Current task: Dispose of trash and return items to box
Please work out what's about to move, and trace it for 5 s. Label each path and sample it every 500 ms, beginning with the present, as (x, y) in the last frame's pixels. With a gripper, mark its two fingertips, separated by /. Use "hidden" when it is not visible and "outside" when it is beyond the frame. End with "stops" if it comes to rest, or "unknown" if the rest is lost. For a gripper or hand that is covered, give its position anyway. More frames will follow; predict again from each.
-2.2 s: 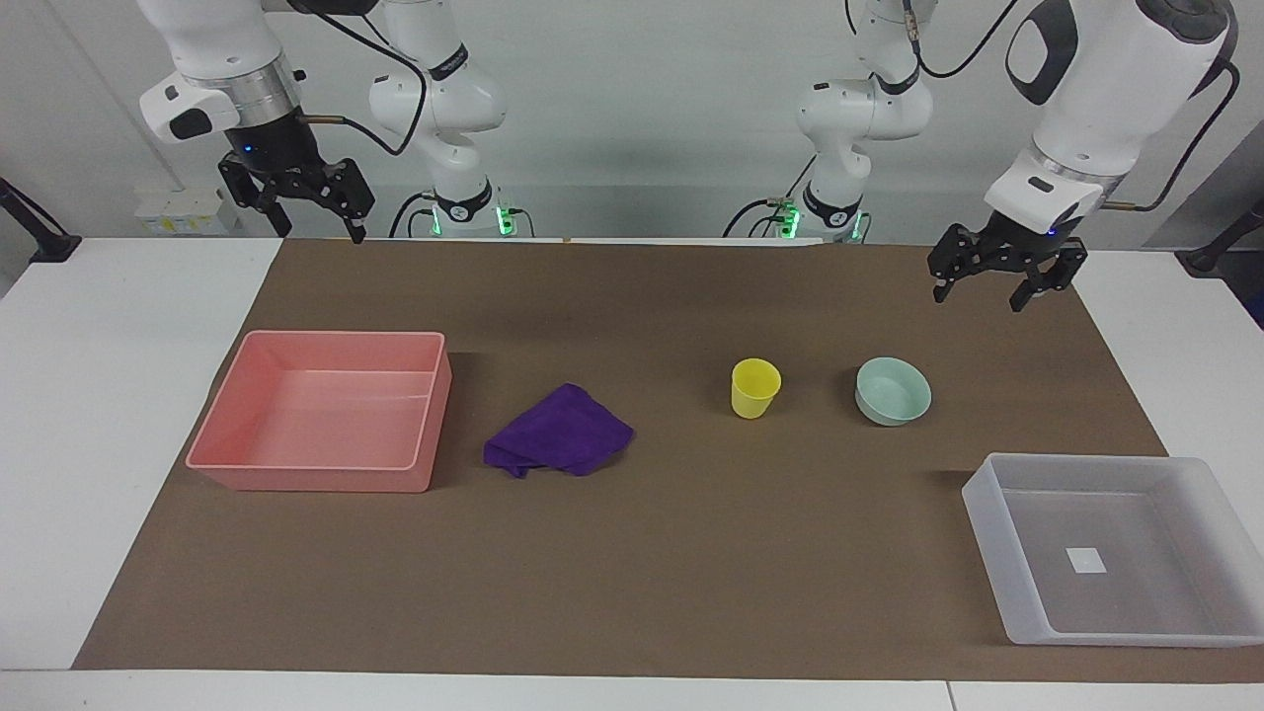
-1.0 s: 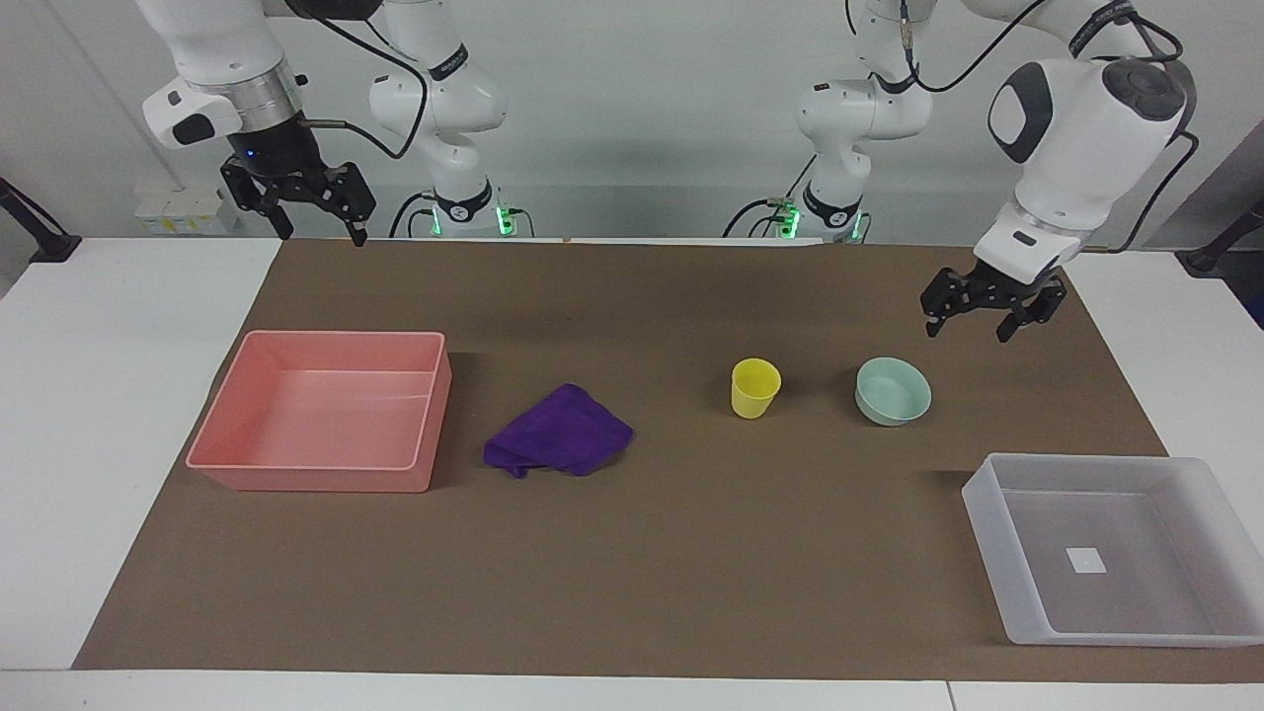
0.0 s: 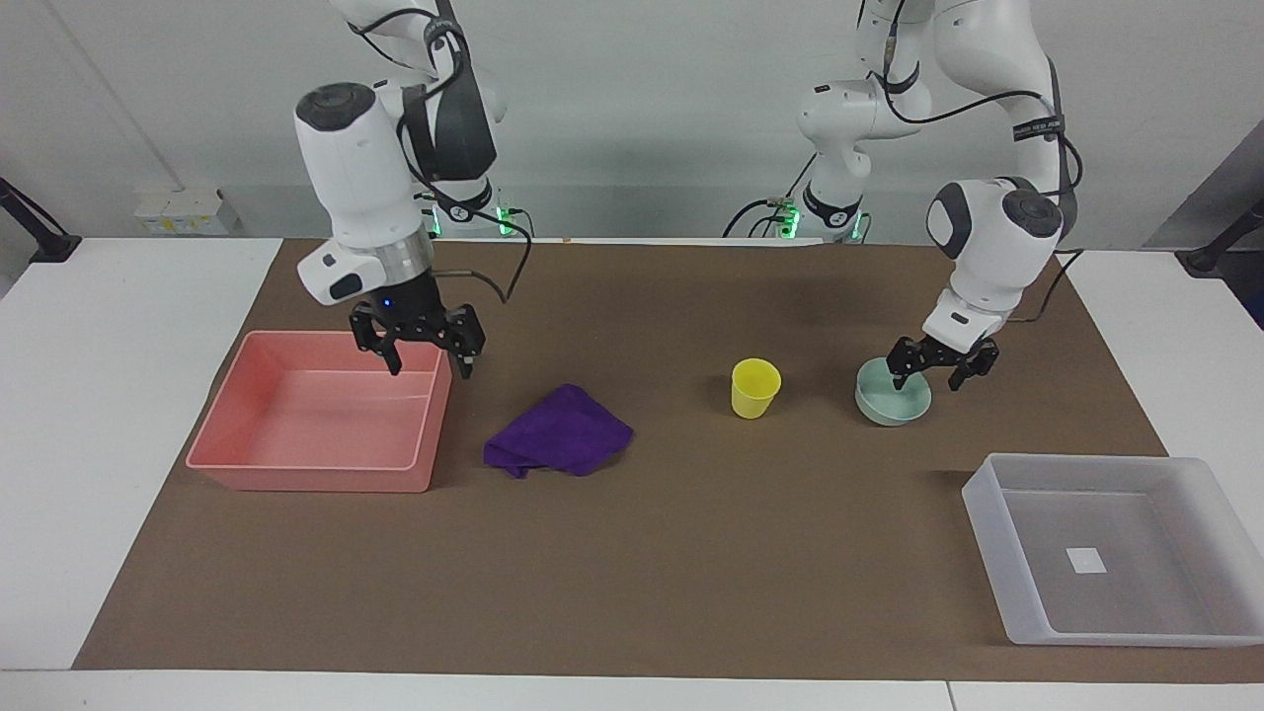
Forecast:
purple cloth: (559, 433) (559, 433) (560, 433) (560, 433) (550, 427) (519, 398) (441, 348) (380, 366) (345, 392) (354, 408) (363, 417)
mint green bowl: (893, 391) (889, 391) (903, 394) (972, 421) (1047, 480) (1085, 539) (1091, 558) stops
robot's left gripper: (899, 389)/(950, 389) (904, 401)/(925, 402) (923, 404)/(925, 404) (1008, 419)/(1010, 419) (1096, 486)/(1099, 486) (1122, 546)/(1124, 545) (1123, 557)/(1125, 557) (1112, 560)/(1135, 557) (1088, 516)/(1151, 512) (909, 424)/(971, 425) (789, 394)/(846, 398)
robot's right gripper: (400, 372)/(465, 375) (478, 439)/(536, 443) (498, 446)/(553, 449) (521, 445)/(549, 446) (524, 433)/(528, 434) (501, 388)/(506, 389) (415, 332)/(420, 332) (300, 352)/(306, 352) (317, 385)/(322, 385) (326, 407)/(330, 408) (329, 415)/(348, 416)

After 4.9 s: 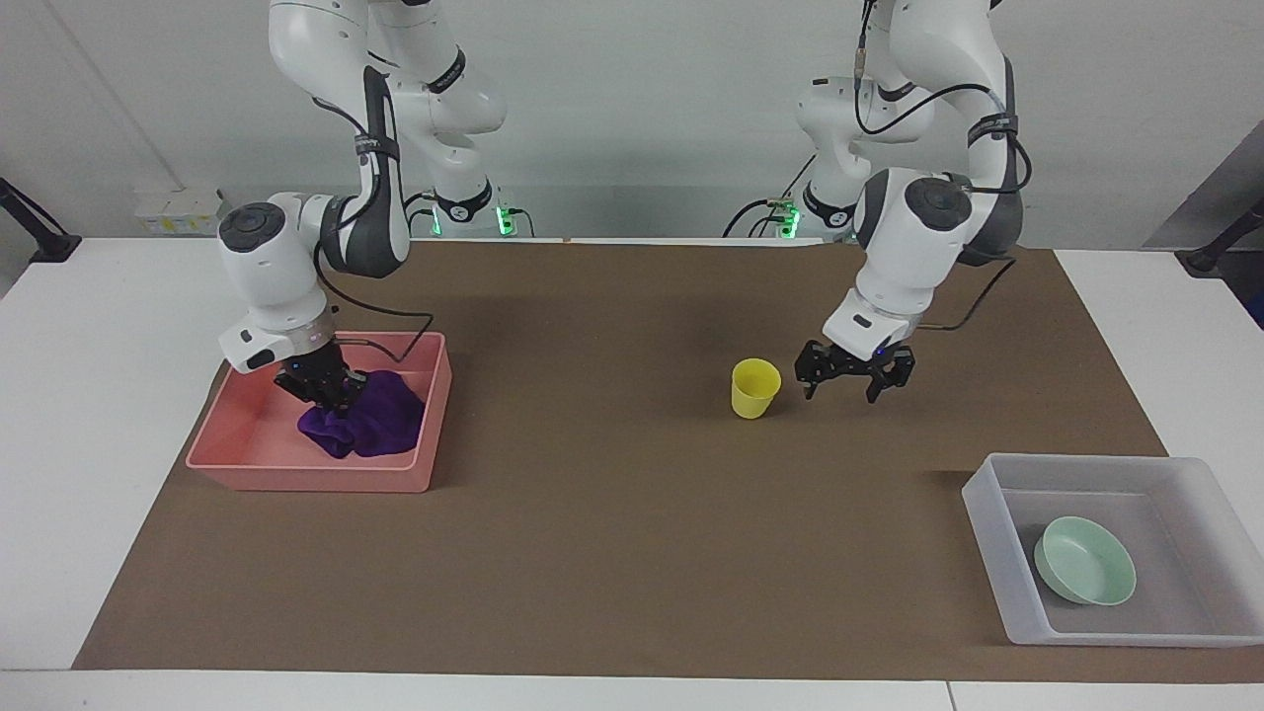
yellow cup: (754, 387) (754, 387) (756, 389) (816, 405) (999, 442) (1082, 504) (1091, 536) (1090, 553) stops
robot's left gripper: (810, 398)/(868, 400) (760, 386)/(812, 391) (773, 394)/(781, 394) (839, 406)/(841, 406) (1024, 439)/(1026, 439) (1113, 501)/(1115, 501) (1123, 537)/(1125, 537) (1097, 546)/(1120, 543) (1087, 505)/(1153, 503) (967, 402)/(1035, 405) (945, 322)/(1017, 329)
robot's right gripper: (335, 415)/(341, 415) (310, 410)/(360, 414) (313, 376)/(375, 382) (285, 295)/(352, 304) (267, 247)/(337, 256) (275, 232)/(343, 239) stops

